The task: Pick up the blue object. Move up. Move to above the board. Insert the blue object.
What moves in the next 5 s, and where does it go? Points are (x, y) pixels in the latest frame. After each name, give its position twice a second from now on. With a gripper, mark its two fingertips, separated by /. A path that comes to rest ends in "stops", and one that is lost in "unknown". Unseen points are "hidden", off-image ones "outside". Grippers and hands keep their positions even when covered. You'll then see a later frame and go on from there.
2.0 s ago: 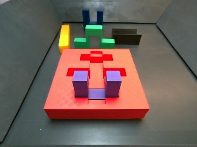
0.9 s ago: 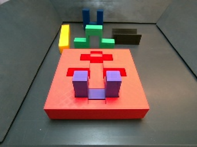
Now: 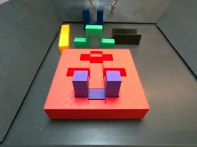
gripper: (111, 13)/(95, 13) (111, 19)/(95, 19) (104, 19)/(97, 18) (103, 19)/(96, 18) (103, 18)/(96, 18) (103, 19)/(96, 18) (104, 8)/(97, 8) outside outside outside outside

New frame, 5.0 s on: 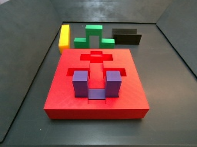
dark blue U-shaped block: hidden hidden hidden (81, 1) (93, 6) (100, 16) (102, 30) (101, 40) (99, 43) (96, 44) (96, 46)
gripper: outside outside outside outside outside (122, 13)/(108, 13) (121, 28)/(108, 28) (119, 39)/(107, 39) (117, 41)/(104, 41) (114, 42)/(102, 41) (114, 44)/(102, 44)

